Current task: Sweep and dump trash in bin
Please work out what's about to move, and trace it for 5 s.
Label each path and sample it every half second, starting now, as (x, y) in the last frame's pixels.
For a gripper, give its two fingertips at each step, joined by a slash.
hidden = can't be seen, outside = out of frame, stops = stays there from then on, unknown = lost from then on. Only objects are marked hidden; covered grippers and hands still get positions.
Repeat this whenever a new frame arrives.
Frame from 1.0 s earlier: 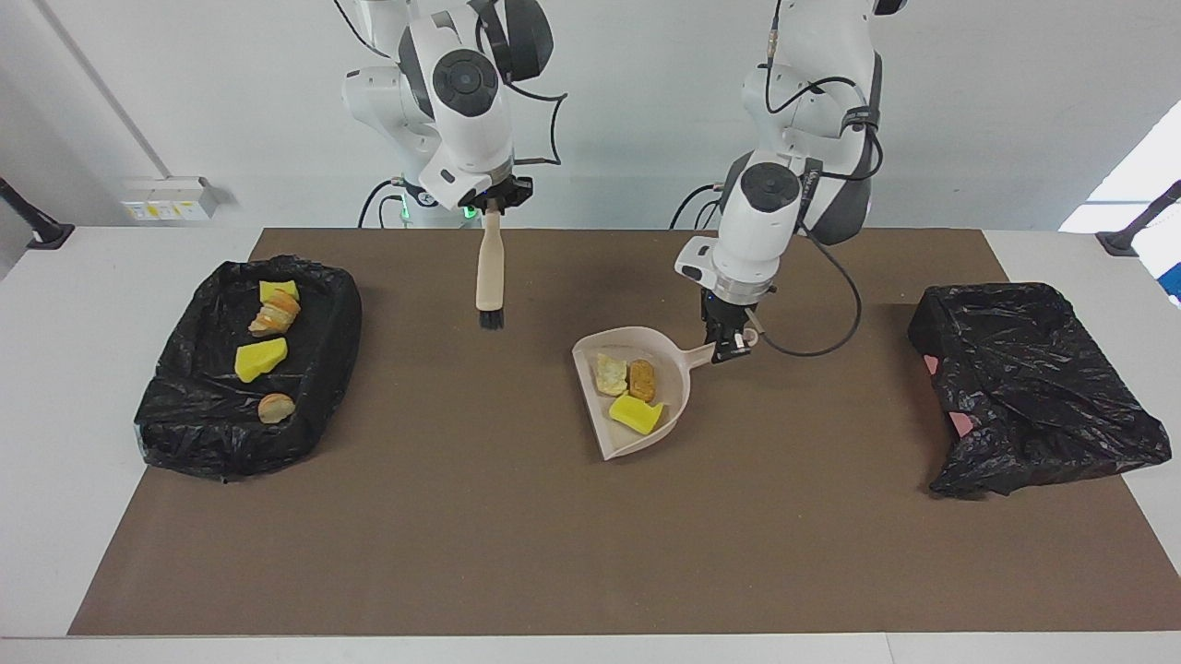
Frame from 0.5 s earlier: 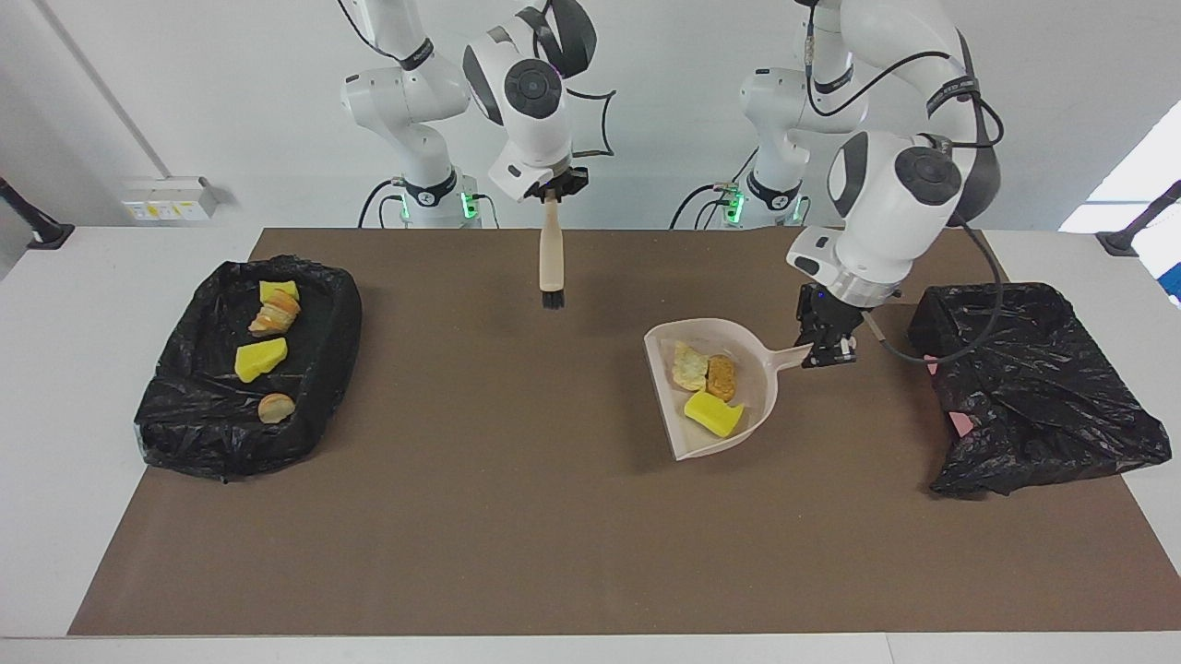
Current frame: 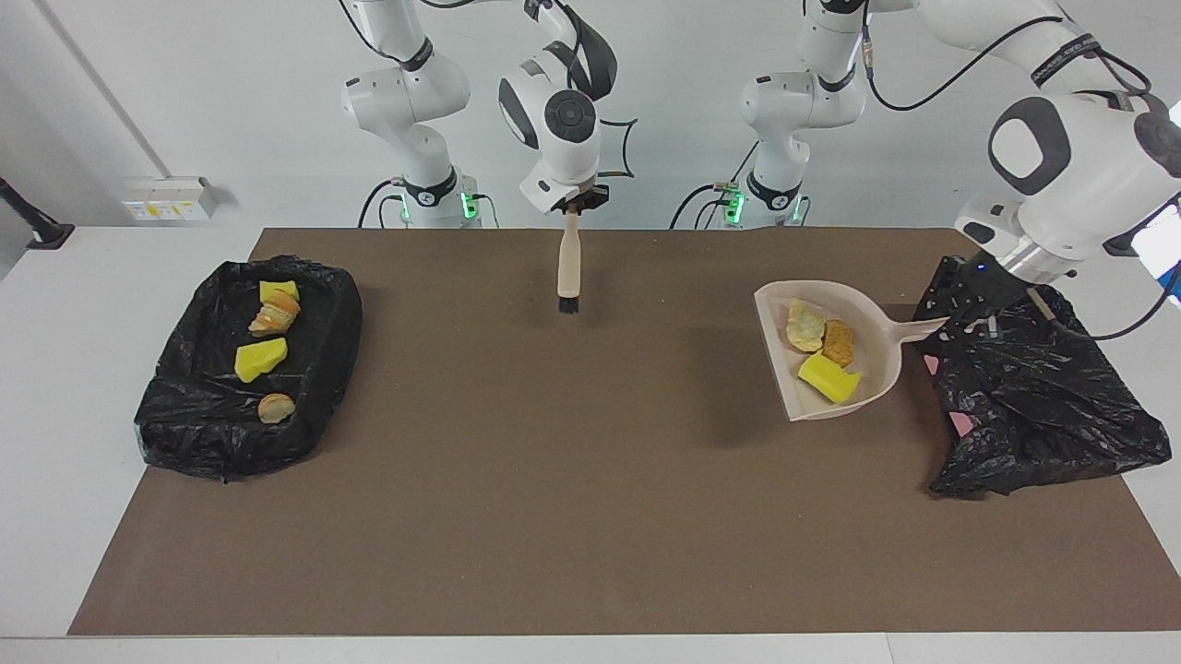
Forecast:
beige dustpan: (832, 345) (945, 320) (1037, 323) (1097, 336) (1120, 334) (1130, 326) (1068, 335) (970, 345) (858, 345) (738, 338) (664, 355)
yellow sponge piece: (829, 378) (947, 351) (1039, 352) (1069, 372) (1046, 387) stops
pale bread piece: (805, 326) (914, 301) (994, 308) (1013, 328) (976, 343) (976, 343) hidden hidden hidden (976, 343) (976, 343)
brown bread roll: (838, 341) (952, 316) (1037, 317) (1056, 336) (1013, 352) (1013, 352) hidden hidden (1013, 352) stops
robot's left gripper: (920, 325)/(928, 341) (1041, 291)/(1051, 307) (1143, 271)/(1157, 285) outside outside outside outside (1078, 281)/(1092, 297) (931, 276)/(945, 291) (789, 260)/(804, 271) (683, 261)/(700, 268)
robot's right gripper: (566, 210)/(579, 211) (569, 220)/(581, 219) (578, 230)/(589, 230) (571, 234)/(604, 233) (548, 265)/(595, 263) (487, 282)/(540, 283) (342, 275)/(402, 280) (248, 234)/(315, 238) stops

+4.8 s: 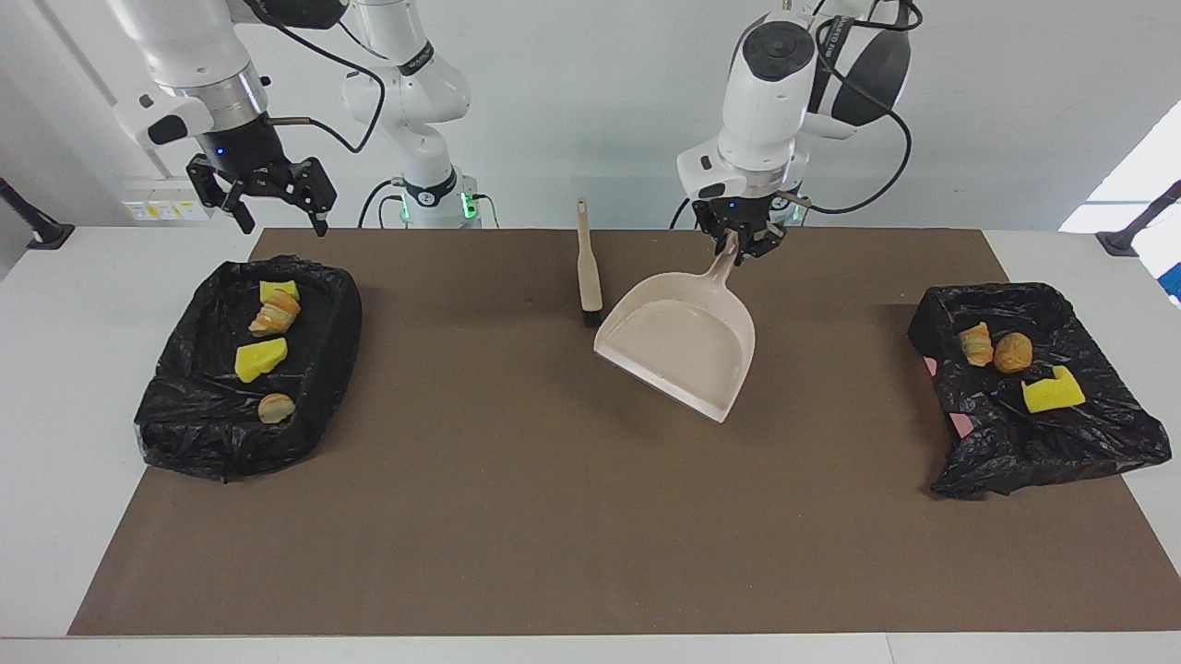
beige dustpan: (681, 338) (641, 377) (611, 411) (608, 424) (598, 432) stops
robot's left gripper: (724, 253)/(741, 261) (639, 291)/(656, 295) (616, 331)/(633, 334) (609, 351)/(625, 353) (586, 353)/(621, 357) (597, 340)/(650, 345) (640, 295)/(697, 303) (737, 281)/(798, 294) (838, 294)/(900, 301) (913, 291)/(977, 292) (928, 265)/(992, 267)

